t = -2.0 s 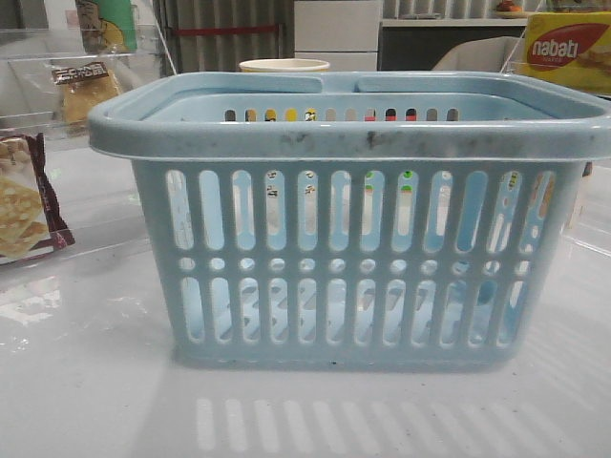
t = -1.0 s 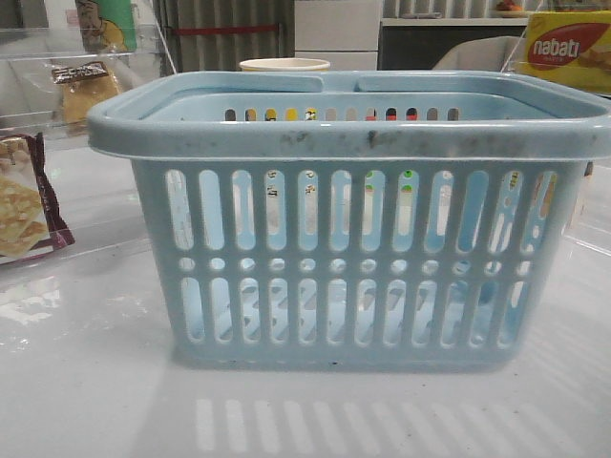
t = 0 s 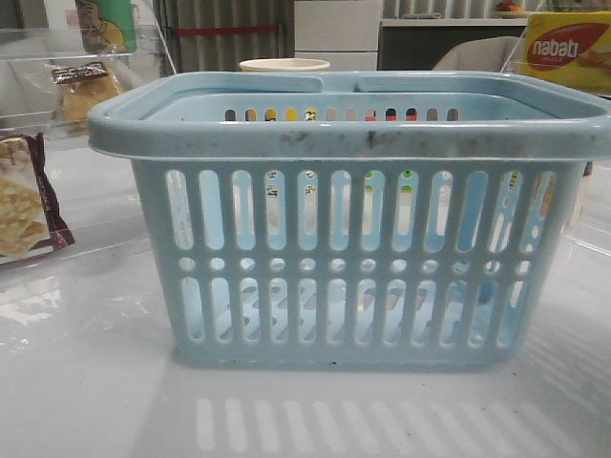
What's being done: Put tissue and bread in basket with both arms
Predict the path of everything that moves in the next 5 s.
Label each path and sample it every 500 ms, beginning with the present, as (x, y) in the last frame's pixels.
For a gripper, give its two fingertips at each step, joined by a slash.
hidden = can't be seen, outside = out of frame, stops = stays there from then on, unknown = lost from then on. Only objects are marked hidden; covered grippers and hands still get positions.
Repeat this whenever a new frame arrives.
bread in clear wrapper: (86, 93) (86, 93) (86, 93) (86, 93) (86, 93) (86, 93) (86, 93) (86, 93) (86, 93) (86, 91) (105, 71)
black tissue pack: hidden hidden hidden hidden hidden hidden (397, 189) (453, 311) stops
left gripper: outside outside outside outside outside outside outside (14, 43)/(0, 34) (84, 72)/(6, 59) (104, 90)/(41, 96) (107, 41)/(74, 83)
right gripper: outside outside outside outside outside outside (423, 72)/(491, 59) (530, 37)/(609, 25) (599, 30)/(609, 19) stops

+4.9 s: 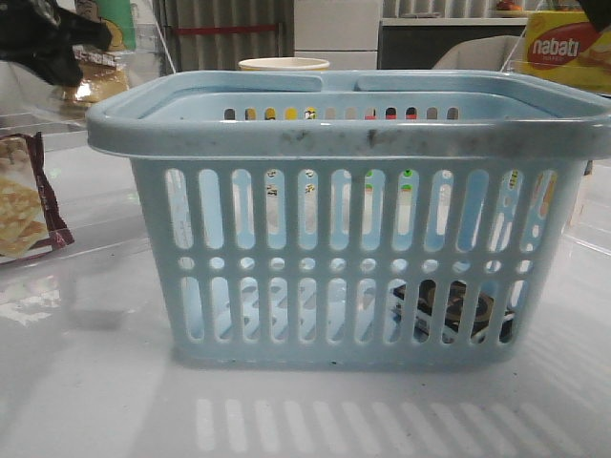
bread in clear wrapper: (89, 85) (186, 9) (294, 225) (294, 242) (294, 260) stops
left gripper: (107, 41)/(74, 83) outside (302, 32)/(240, 16) outside outside outside outside outside outside outside outside

